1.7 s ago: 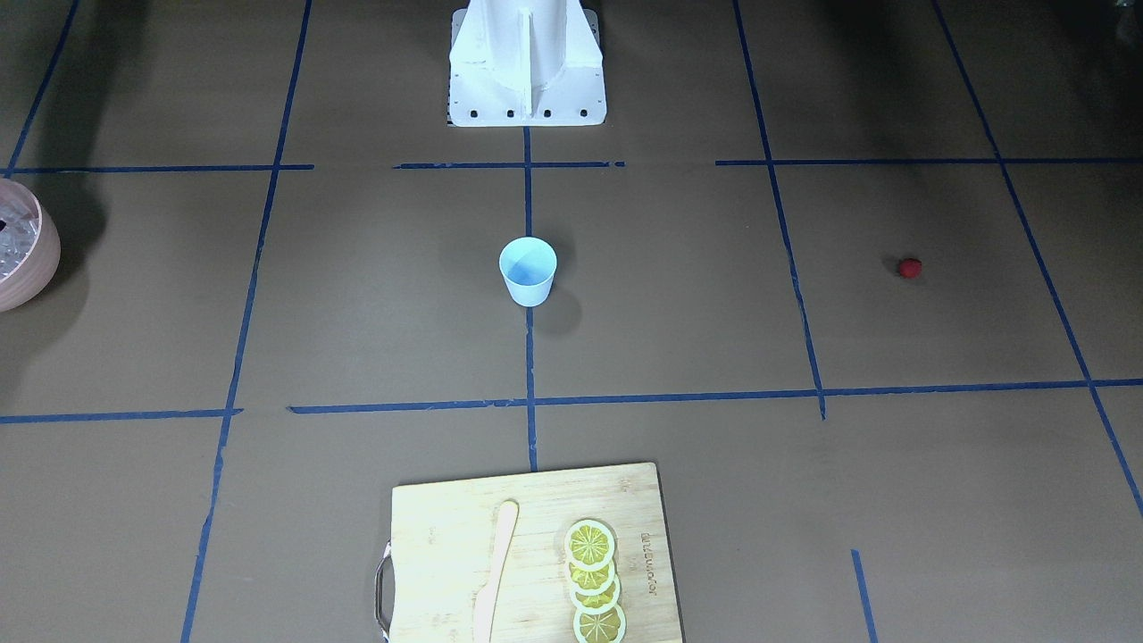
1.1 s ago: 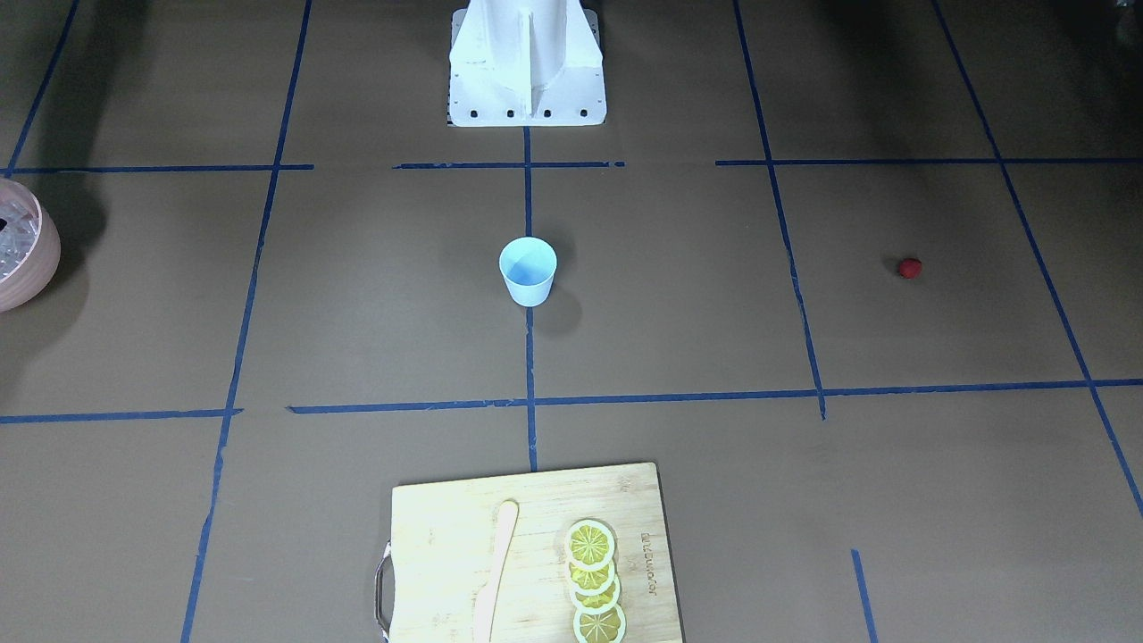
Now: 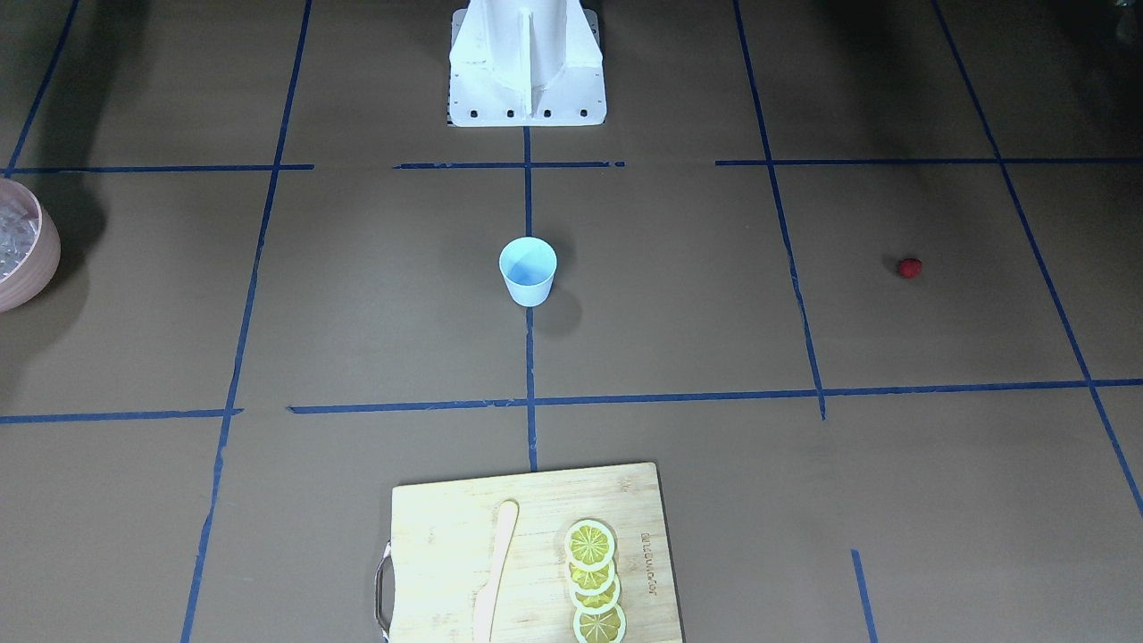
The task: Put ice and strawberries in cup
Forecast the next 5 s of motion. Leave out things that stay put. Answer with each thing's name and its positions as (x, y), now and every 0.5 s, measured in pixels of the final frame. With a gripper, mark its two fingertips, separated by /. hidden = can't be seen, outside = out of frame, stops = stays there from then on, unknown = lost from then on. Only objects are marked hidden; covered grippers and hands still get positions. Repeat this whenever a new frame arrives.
clear ice cube: hidden hidden hidden (113, 230) (320, 244) (437, 256) (520, 266) stops
left gripper: outside outside outside (119, 221)/(107, 228) (333, 235)/(316, 237) (449, 250)/(432, 249) (531, 264)/(514, 258) (539, 258)/(510, 251) (547, 252)/(507, 244) (475, 251)/(429, 242) (349, 253)/(298, 244)

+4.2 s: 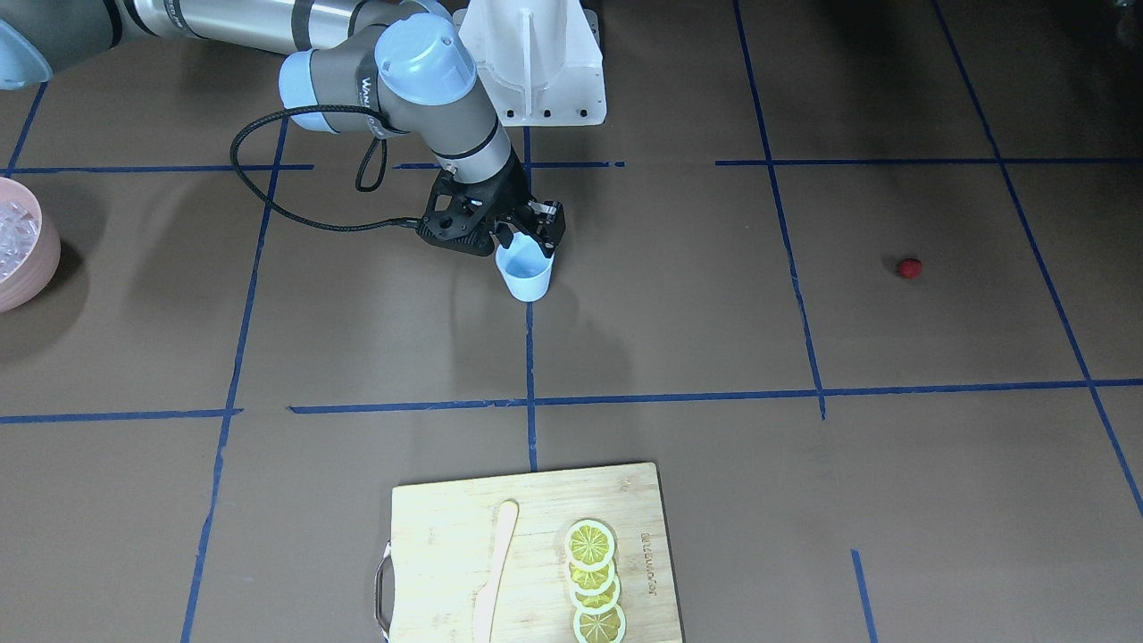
left gripper: (550, 250)/(505, 241) (423, 252)/(375, 243) (297, 254)/(245, 245) (230, 255)/(177, 246) outside outside outside outside outside outside outside

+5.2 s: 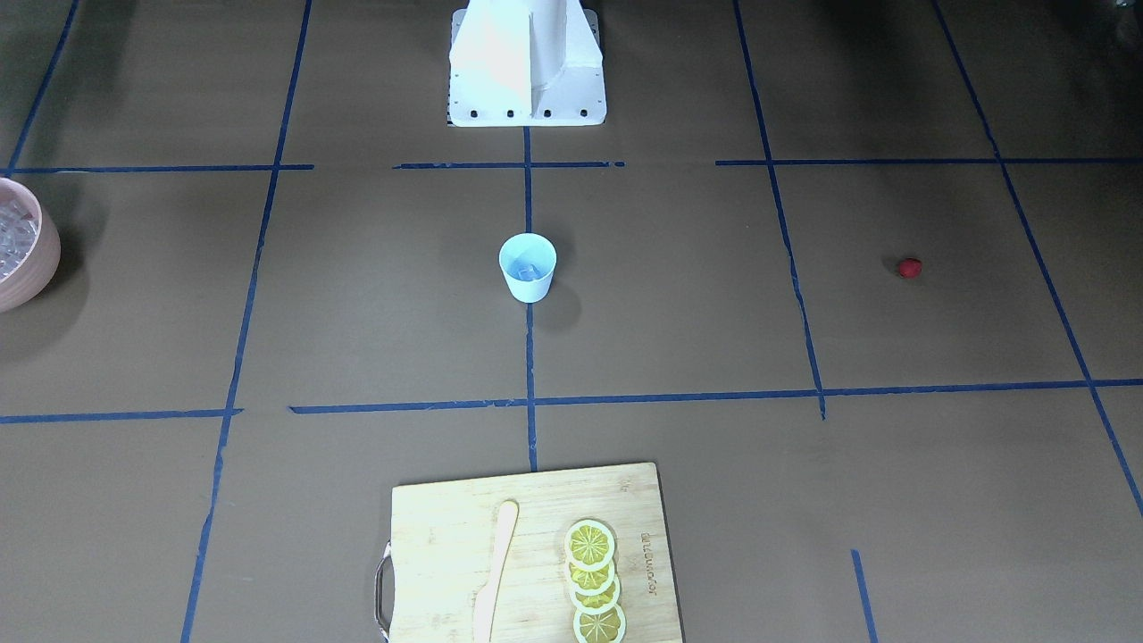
clear ice cube: hidden hidden hidden hidden (198, 239) (347, 244) (516, 251) (530, 262) stops
left gripper: outside outside outside outside (214, 236)/(193, 239) (361, 243)/(340, 243) (529, 253)/(508, 247) (553, 255)/(519, 251) (488, 256)/(437, 254) (318, 257)/(258, 258) (149, 259)/(78, 263)

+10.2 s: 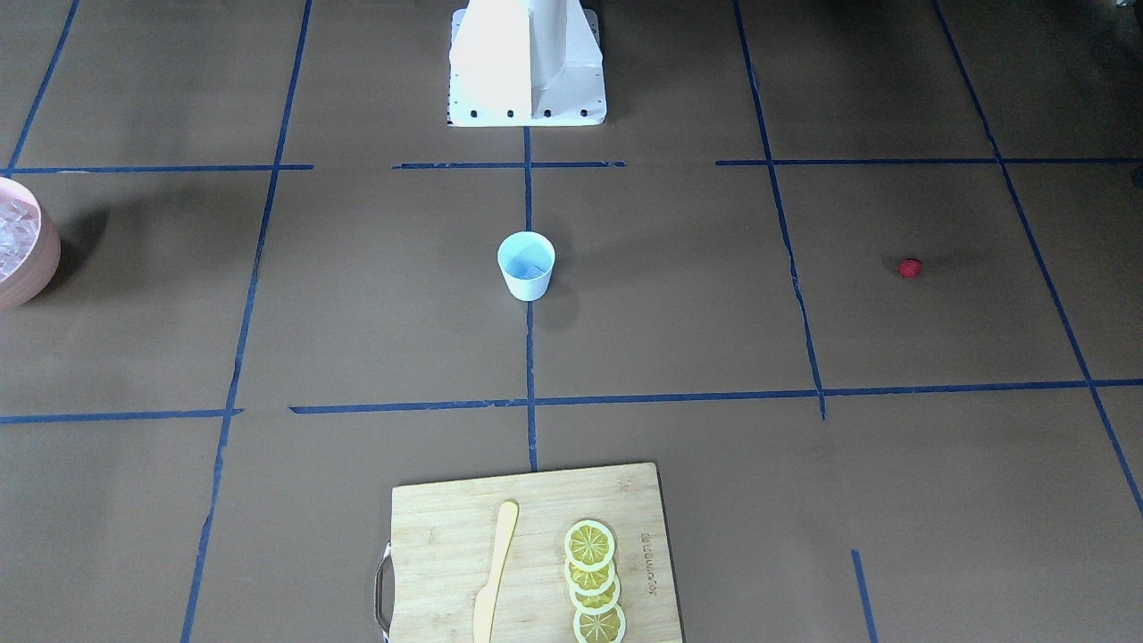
clear ice cube: hidden hidden hidden (514, 219) (515, 234) (516, 249) (518, 257) (522, 262) stops
left gripper: outside outside outside (527, 224)/(507, 221) (527, 239)/(507, 235) (527, 254)/(507, 249) (488, 264)/(457, 257) (430, 271)/(381, 263) (372, 278)/(306, 269) (210, 272)/(165, 269) (33, 265)/(14, 268)

